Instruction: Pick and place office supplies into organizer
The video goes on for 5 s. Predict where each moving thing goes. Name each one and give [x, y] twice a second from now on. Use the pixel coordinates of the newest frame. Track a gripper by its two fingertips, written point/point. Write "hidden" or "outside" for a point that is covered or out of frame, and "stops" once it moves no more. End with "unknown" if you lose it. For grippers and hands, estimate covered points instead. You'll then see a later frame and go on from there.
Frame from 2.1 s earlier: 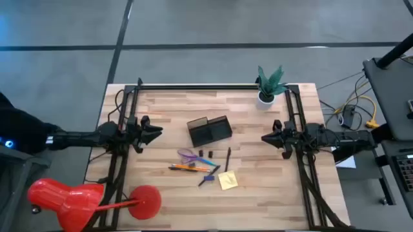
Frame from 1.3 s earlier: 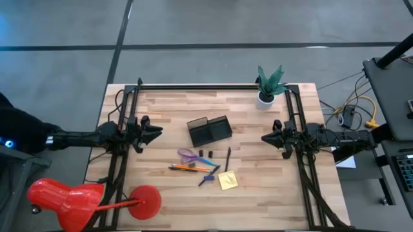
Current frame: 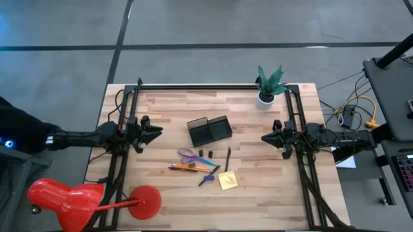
robot's left gripper: [162, 129]/[161, 132] [162, 129]/[161, 132] [162, 129]/[161, 132] [158, 123]/[158, 127] [148, 116]/[146, 118] [134, 104]/[131, 107] [155, 111]/[153, 112] [162, 120]/[161, 122] [165, 125]/[164, 126] stops
robot's right gripper: [262, 139]/[261, 138] [263, 138]/[262, 137] [264, 124]/[264, 124] [271, 111]/[271, 110] [274, 108]/[273, 107] [275, 105]/[274, 104] [248, 129]/[251, 128] [231, 145]/[235, 145] [213, 153]/[218, 153] [210, 153]/[214, 153] [207, 154]/[211, 154]

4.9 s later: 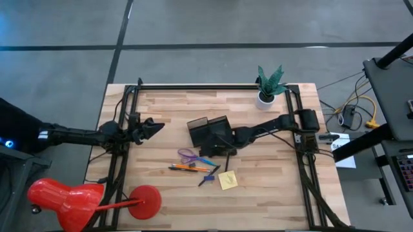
robot's right gripper: [207, 155]/[212, 155] [210, 155]/[215, 155] [211, 155]/[215, 154] [211, 150]/[212, 150] [201, 137]/[201, 137] [196, 137]/[198, 136] [203, 151]/[210, 150] [200, 154]/[206, 153] [200, 152]/[206, 150] [202, 149]/[203, 149] [204, 136]/[204, 136]

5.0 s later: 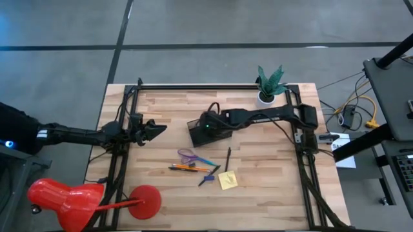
robot's left gripper: [167, 127]/[165, 128] [167, 127]/[166, 128] [168, 128]/[166, 129] [168, 129]/[167, 131] [170, 131]/[169, 132] [172, 133]/[171, 135] [172, 134]/[171, 135] [173, 134]/[172, 135] [172, 133]/[171, 134] [171, 132]/[170, 133] [172, 130]/[171, 131]
robot's right gripper: [204, 136]/[204, 136] [201, 136]/[203, 135] [227, 149]/[231, 143] [219, 168]/[216, 161] [214, 180]/[212, 173] [207, 184]/[205, 177] [209, 180]/[208, 174] [209, 178]/[209, 175] [206, 152]/[206, 150] [205, 132]/[206, 130] [206, 135]/[206, 133]

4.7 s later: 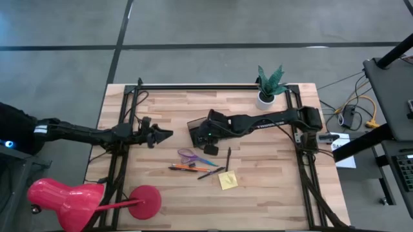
robot's right gripper: [204, 135]/[205, 134] [207, 139]/[207, 137] [201, 157]/[198, 151] [192, 165]/[191, 158] [191, 165]/[190, 158] [191, 166]/[191, 160] [192, 166]/[191, 160] [190, 165]/[190, 162] [192, 163]/[192, 163] [191, 152]/[191, 152] [200, 137]/[200, 137]

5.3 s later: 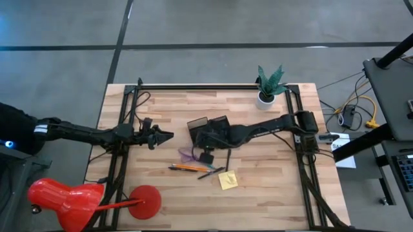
purple-handled scissors: [195, 157] [195, 159] [195, 159] [195, 159] [195, 159] [195, 159] [195, 159] [196, 157] [199, 156] [198, 149] [194, 135]
robot's right gripper: [201, 141]/[201, 141] [201, 137]/[201, 137] [205, 137]/[205, 137] [206, 137]/[208, 133] [201, 149]/[202, 144] [193, 159]/[193, 151] [185, 161]/[185, 154] [185, 160]/[185, 154] [191, 159]/[191, 157] [189, 155]/[189, 153] [184, 134]/[185, 132]

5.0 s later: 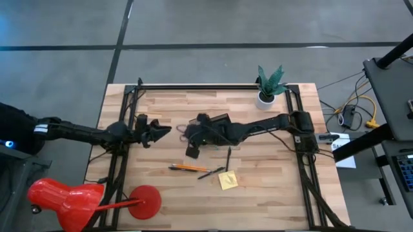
purple-handled scissors: [194, 135] [190, 108] [188, 109] [199, 110] [201, 113] [201, 112] [199, 121] [196, 126] stops
robot's left gripper: [168, 126]/[167, 128] [162, 121]/[160, 123] [155, 117]/[153, 119] [149, 114]/[147, 117] [151, 115]/[149, 118] [152, 115]/[150, 118] [153, 114]/[151, 117] [149, 113]/[147, 116] [153, 115]/[152, 118] [159, 118]/[157, 120] [164, 121]/[162, 122]
robot's right gripper: [184, 134]/[185, 132] [182, 99]/[183, 97] [180, 98]/[182, 96] [192, 101]/[194, 99] [195, 103]/[197, 102] [194, 104]/[196, 103] [191, 118]/[195, 113] [190, 129]/[196, 123] [207, 162]/[208, 155] [228, 154]/[234, 151] [227, 156]/[233, 154]

